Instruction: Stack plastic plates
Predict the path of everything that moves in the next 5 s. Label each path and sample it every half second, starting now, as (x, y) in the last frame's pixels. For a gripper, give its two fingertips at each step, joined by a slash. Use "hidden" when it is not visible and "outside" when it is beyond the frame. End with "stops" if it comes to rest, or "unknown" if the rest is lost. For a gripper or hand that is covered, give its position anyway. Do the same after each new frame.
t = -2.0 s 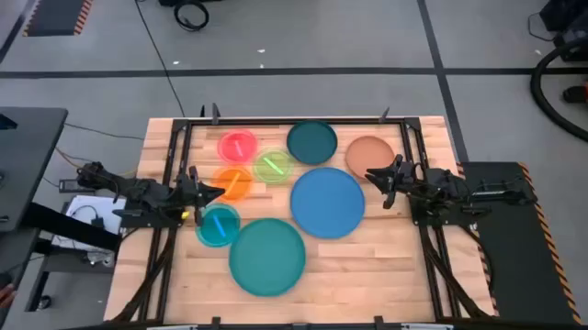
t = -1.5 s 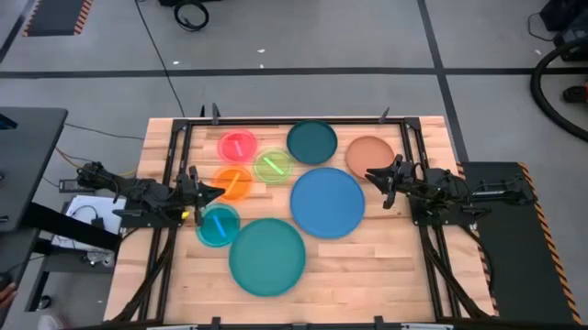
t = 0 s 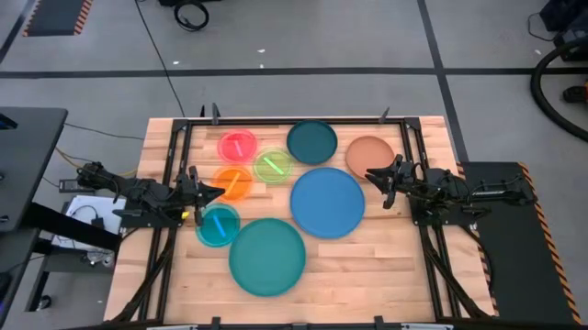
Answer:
robot's left gripper: (225, 190)/(225, 192) (225, 190)/(225, 192) (223, 184)/(223, 186) (219, 179)/(219, 180) (214, 173)/(214, 174) (226, 176)/(226, 178) (233, 188)/(234, 189) (233, 181)/(234, 188) (233, 180)/(234, 189) stops
robot's right gripper: (365, 174)/(366, 170) (365, 174)/(366, 170) (365, 173)/(367, 169) (374, 162)/(375, 158) (367, 167)/(367, 164) (348, 183)/(349, 178) (313, 219)/(313, 213) (295, 256)/(294, 249) (301, 278)/(295, 267) (305, 277)/(299, 269) (304, 271)/(298, 265)

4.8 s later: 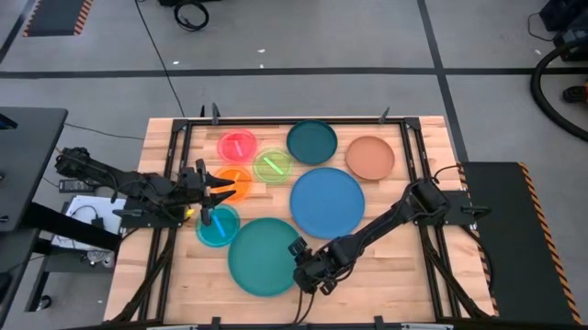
large teal plate: (266, 257) (265, 248) (264, 239) (290, 218) (316, 196) (326, 198) stops
robot's right gripper: (303, 274)/(297, 266) (301, 266)/(298, 262) (295, 261)/(294, 261) (305, 239)/(305, 238) (325, 232)/(325, 230) (330, 231)/(330, 230) (331, 232)/(331, 231) (332, 236)/(331, 231) (338, 240)/(338, 234) (340, 235)/(340, 229) (344, 219)/(345, 213)

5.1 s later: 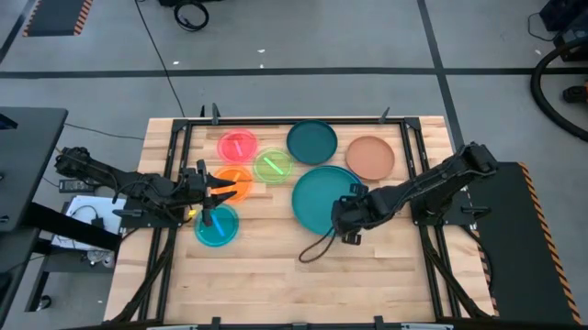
robot's right gripper: (344, 218)/(345, 212) (359, 210)/(361, 205) (363, 200)/(364, 195) (370, 183)/(372, 178) (371, 182)/(373, 177) (372, 180)/(373, 177) (371, 179)/(371, 177) (364, 172)/(366, 166) (345, 159)/(345, 153) (337, 156)/(335, 151) (331, 159)/(329, 154)

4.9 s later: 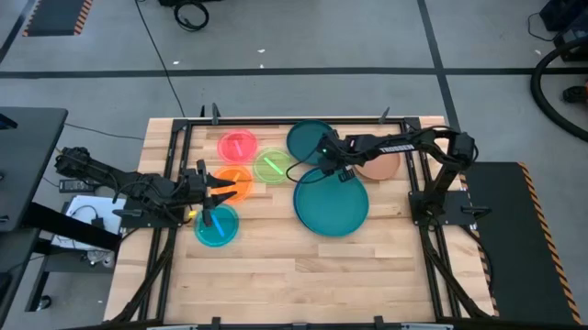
dark teal plate: (311, 142) (311, 142) (311, 142) (312, 141) (315, 151) (320, 172) (327, 188) (331, 196) stops
robot's right gripper: (331, 159)/(329, 154) (329, 161)/(327, 157) (327, 159)/(326, 158) (324, 160)/(324, 159) (325, 173)/(324, 172) (331, 200)/(331, 198) (338, 219)/(338, 218) (342, 224)/(342, 222) (343, 228)/(343, 222) (342, 226)/(341, 218) (340, 222)/(339, 213)

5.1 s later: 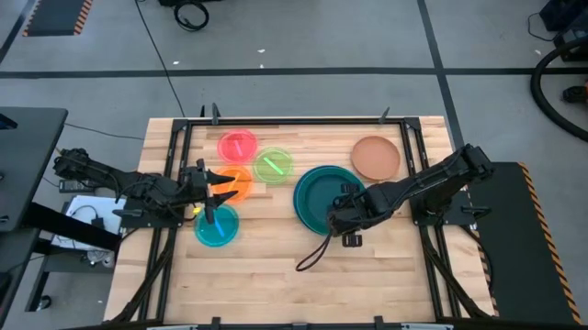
robot's left gripper: (235, 179)/(238, 191) (235, 179)/(238, 191) (235, 182)/(238, 195) (235, 182)/(238, 195) (238, 182)/(240, 194) (240, 183)/(243, 195) (247, 191)/(250, 204) stops
robot's right gripper: (340, 221)/(340, 212) (344, 213)/(344, 204) (351, 197)/(352, 188) (364, 181)/(366, 173) (368, 182)/(371, 175) (372, 181)/(375, 174) (370, 176)/(374, 171) (369, 179)/(372, 174) stops

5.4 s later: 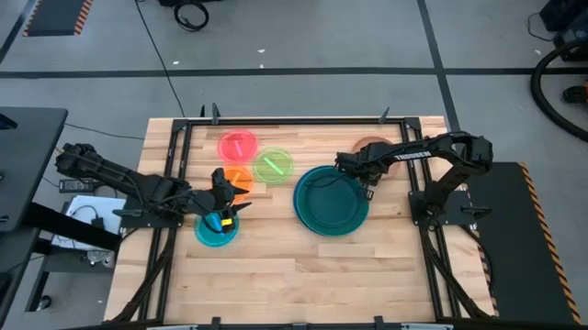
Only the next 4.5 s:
terracotta plate: (375, 158) (362, 157) (349, 157) (341, 166) (332, 176) (328, 182) (329, 187) (332, 192) (333, 197) (333, 199)
robot's right gripper: (369, 178)/(370, 178) (355, 176)/(355, 176) (347, 183)/(347, 183) (343, 189)/(343, 188) (334, 203)/(334, 203) (328, 211)/(328, 211) (330, 217)/(330, 216) (334, 219)/(335, 219) (337, 222)/(337, 221) (337, 224)/(338, 221)

